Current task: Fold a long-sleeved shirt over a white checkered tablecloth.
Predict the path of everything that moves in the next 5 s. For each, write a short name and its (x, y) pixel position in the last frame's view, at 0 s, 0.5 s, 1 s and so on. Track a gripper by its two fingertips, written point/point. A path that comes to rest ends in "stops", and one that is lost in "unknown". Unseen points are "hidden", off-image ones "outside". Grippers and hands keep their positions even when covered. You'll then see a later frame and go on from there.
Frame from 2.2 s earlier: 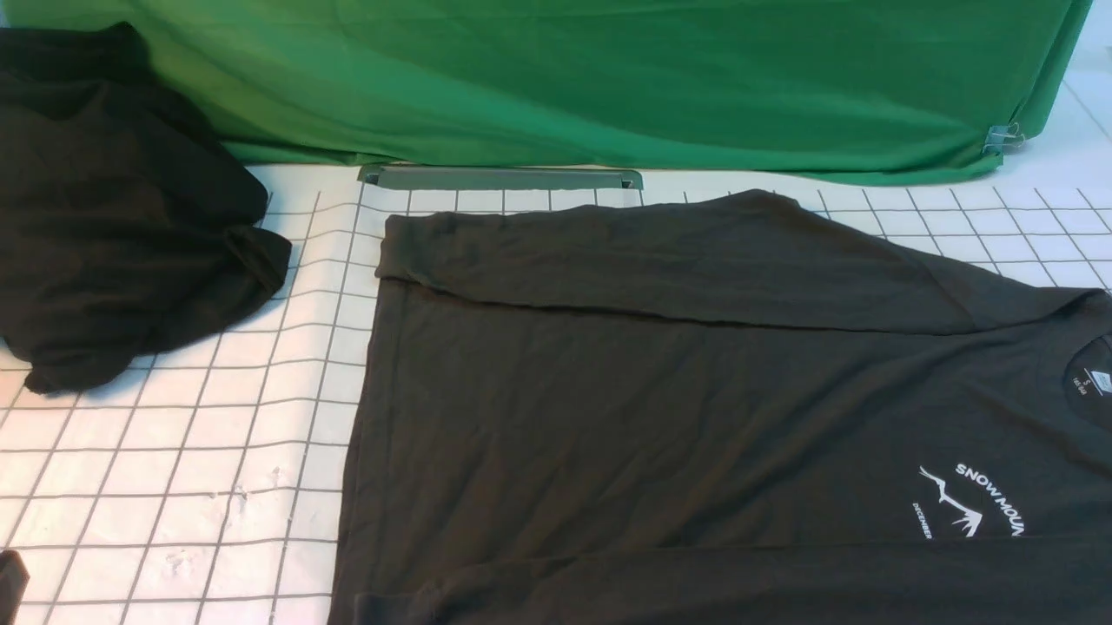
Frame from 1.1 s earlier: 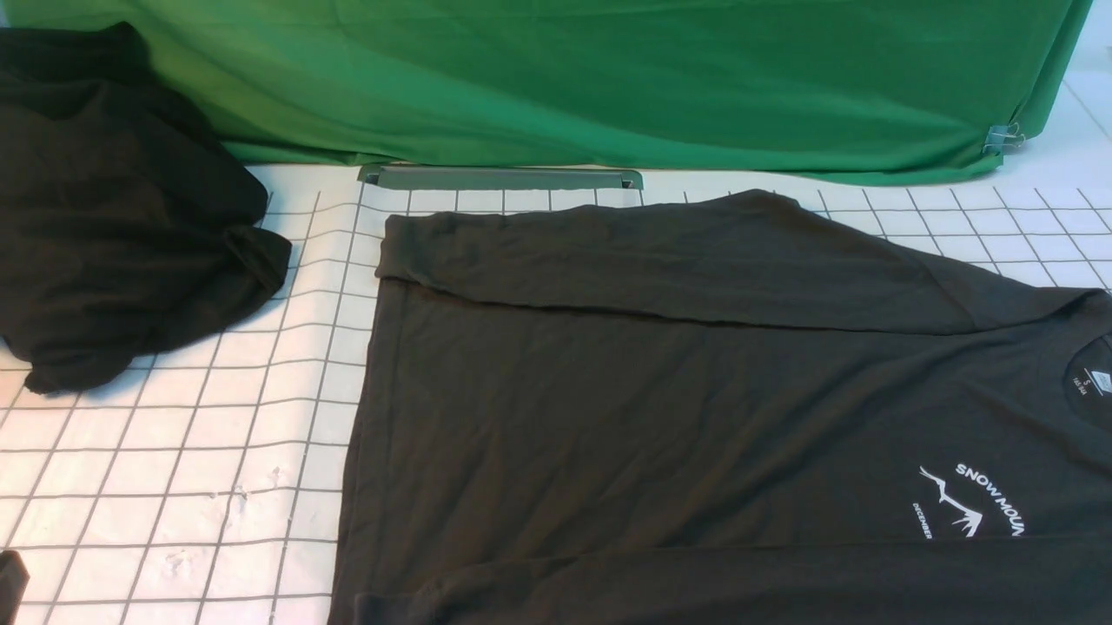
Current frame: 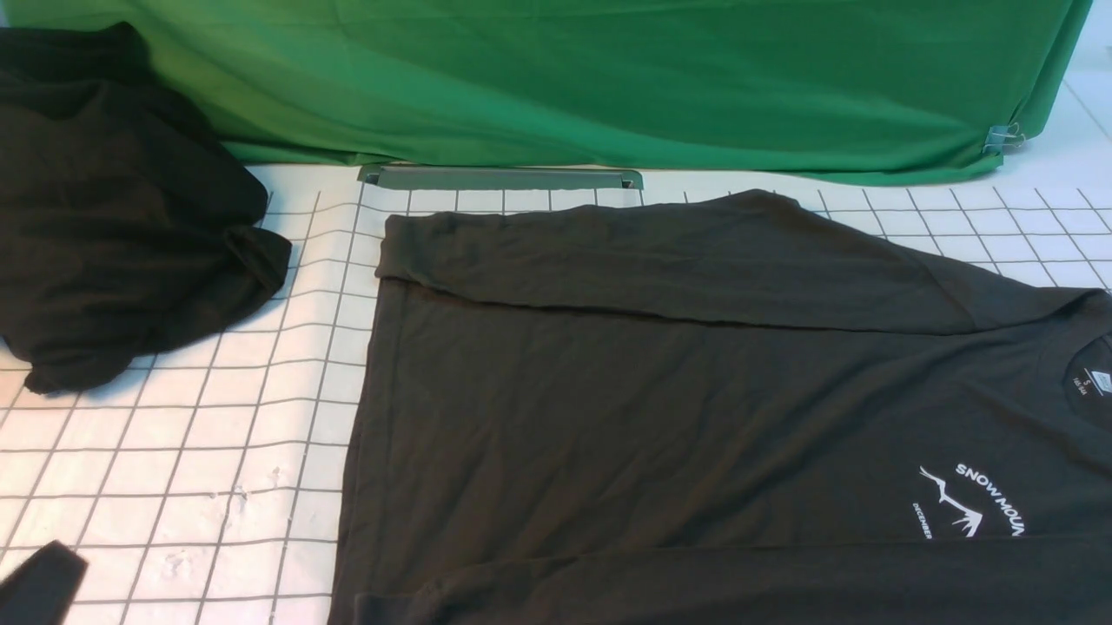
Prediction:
robot's left gripper: (60, 562)/(60, 562) (64, 529)/(64, 529) (124, 494)/(125, 494) (358, 596)/(360, 596) (344, 587)/(393, 587) (366, 616)/(399, 615) (408, 442)/(410, 441) (418, 292)/(421, 291) (419, 228)/(465, 216) (426, 291)/(459, 274) (434, 297)/(461, 281)
robot's right gripper: outside outside outside (1080, 600)/(1084, 598) (1068, 562)/(1077, 559) (1064, 561)/(1079, 555) (1063, 561)/(1080, 555) (1061, 558)/(1081, 551) (1059, 557)/(1082, 548) (1053, 542)/(1081, 533) (1050, 527)/(1080, 517)

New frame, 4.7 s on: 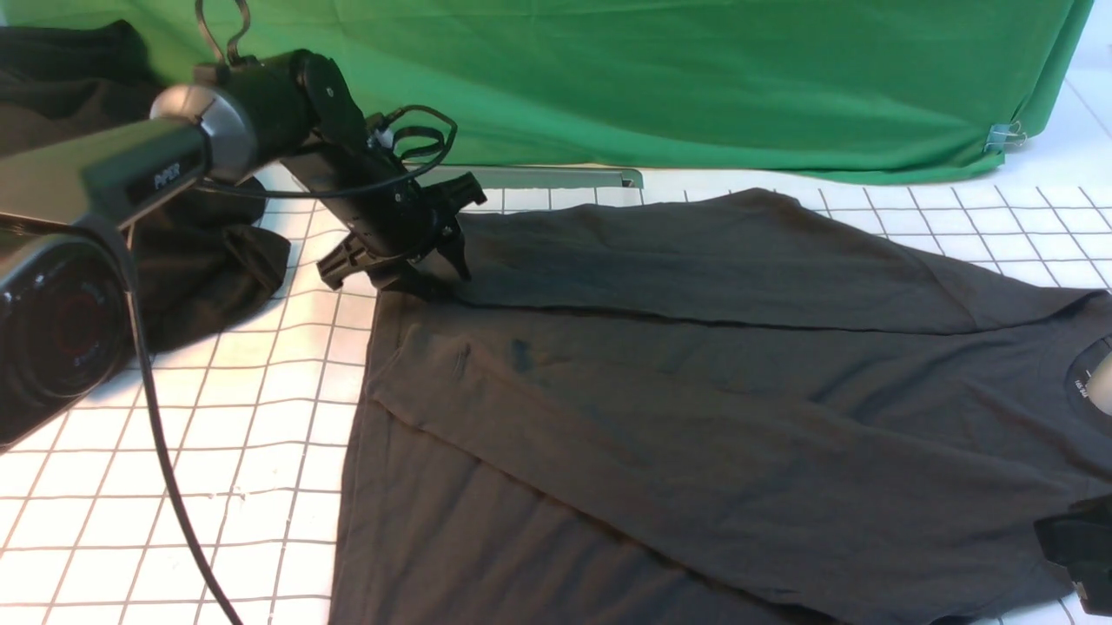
dark long-sleeved shirt: (726, 431) (726, 431) (725, 425) (726, 436) (726, 436) (726, 436) (726, 436) (726, 436) (726, 436) (726, 436) (732, 453)
robot's left gripper: (433, 290)/(463, 272) (443, 292)/(452, 287) (462, 184)/(463, 183) (454, 438)/(457, 437) (373, 457)/(438, 444) outside outside outside outside outside outside/(344, 623)
robot's right gripper: (1051, 534)/(1081, 525) (1048, 514)/(1080, 504) (1047, 508)/(1080, 497) (1045, 509)/(1082, 497) (1046, 512)/(1082, 500) (1044, 513)/(1081, 502) (1044, 512)/(1081, 502) (978, 583)/(1021, 556) outside/(922, 615) outside/(889, 604) outside/(906, 623)

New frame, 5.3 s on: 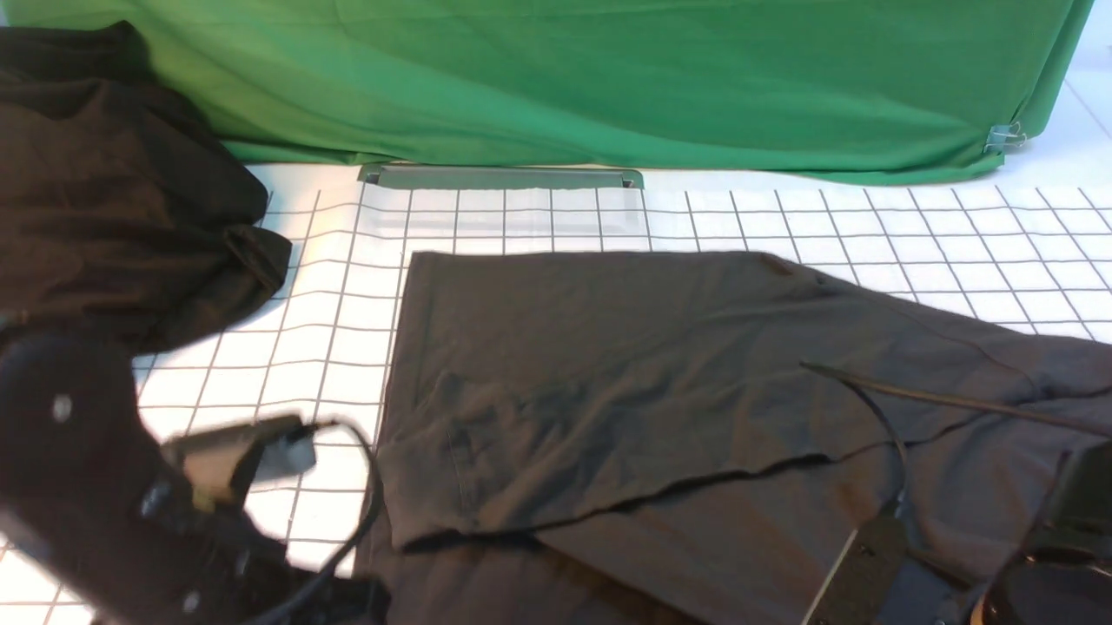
dark long-sleeved shirt: (737, 465) (733, 425) (721, 381) (721, 365) stops
robot's left gripper: outside (339, 380)/(342, 379) (417, 227)/(419, 226) (433, 252)/(436, 250) (404, 244)/(438, 223) (344, 135)/(383, 112) (364, 154)/(364, 154) (363, 156)/(364, 156) (363, 157)/(364, 157) stops
robot's right gripper: outside (899, 467)/(902, 464) (848, 288)/(851, 286) (809, 286)/(815, 282) (769, 234)/(805, 216) (917, 137)/(925, 133) outside outside outside outside outside

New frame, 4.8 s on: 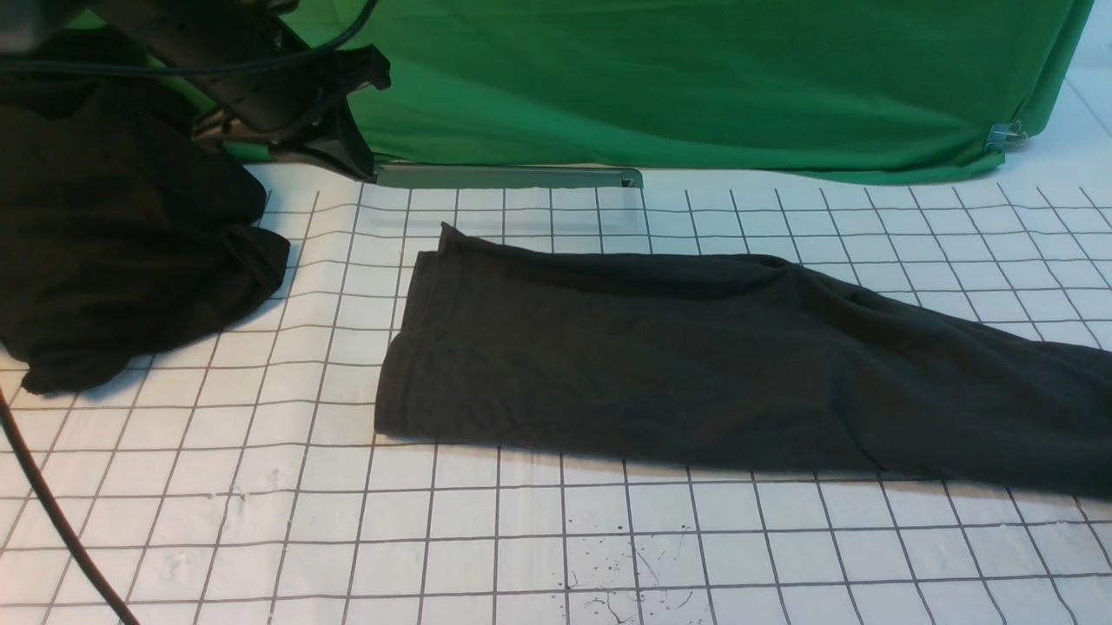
robot's left gripper: (364, 165)/(364, 165) (364, 165)/(365, 165) (365, 163)/(365, 163) (363, 162)/(363, 162) (349, 169)/(374, 159) (352, 196)/(388, 183) (477, 292)/(477, 292) (417, 219)/(433, 212) (363, 347)/(415, 333) (411, 387)/(452, 373) (406, 468)/(409, 467)

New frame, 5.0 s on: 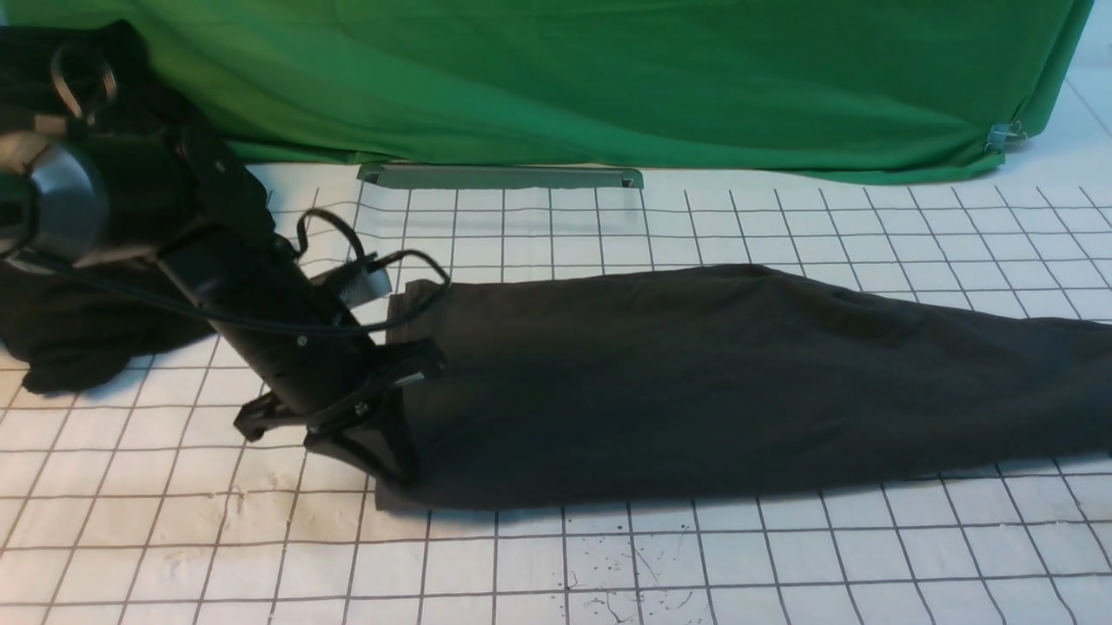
dark long-sleeved shirt: (712, 389) (709, 392) (709, 392) (717, 391) (733, 388) (723, 382) (632, 389) stops
robot's left gripper: (403, 475)/(407, 473) (326, 487)/(397, 476) (340, 432)/(412, 419) (380, 334)/(420, 326) (425, 129)/(426, 129) (424, 129)/(425, 129) (422, 130)/(423, 130) (401, 136)/(402, 135) (436, 190)/(437, 189) (469, 404)/(473, 403) (430, 416)/(438, 415)
robot's right gripper: outside outside outside outside outside (958, 223)/(961, 223) (510, 318)/(518, 317) (489, 364)/(554, 347) (931, 296)/(931, 296) (865, 458)/(869, 457) (852, 495)/(857, 494)

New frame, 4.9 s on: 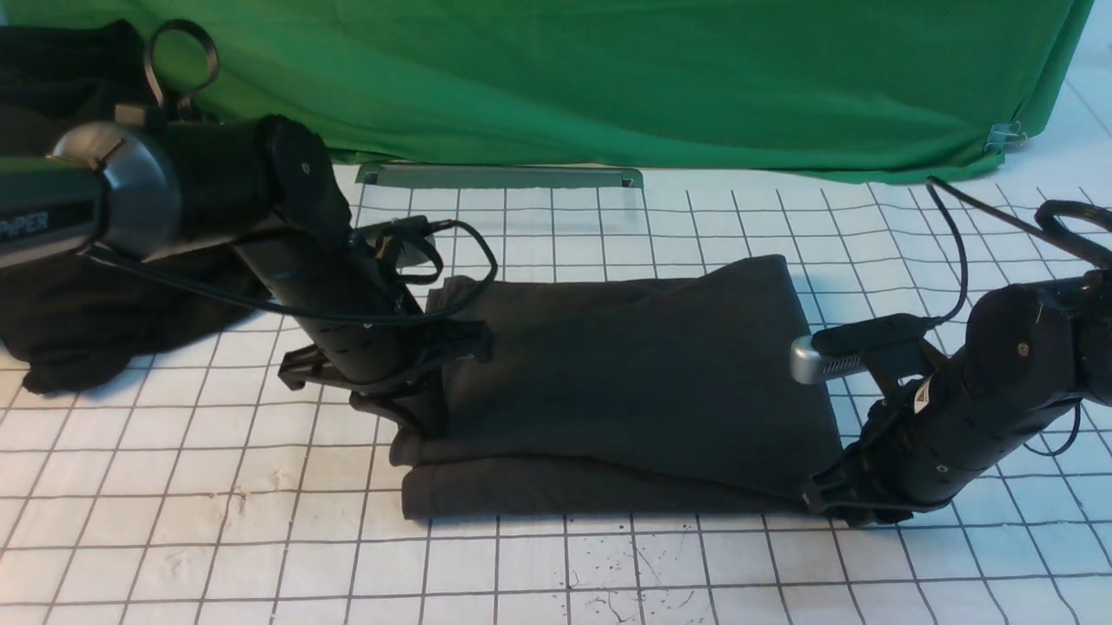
dark long-sleeved shirt: (627, 396) (627, 394) (626, 392) (625, 391) (653, 446) (643, 458) stops
robot's left gripper: (433, 425)/(440, 424) (412, 418)/(430, 416) (400, 516)/(465, 508) (446, 487)/(452, 486) (439, 531)/(443, 531) (419, 567)/(448, 562) (383, 432)/(460, 430) (423, 406)/(428, 406) (428, 394)/(429, 394) (440, 354)/(440, 354) (440, 350)/(441, 350)
robot's right gripper: (847, 511)/(852, 510) (884, 459)/(913, 451) (828, 524)/(874, 512) (846, 510)/(849, 509) (896, 583)/(899, 582) (883, 595)/(931, 581) outside outside outside outside outside

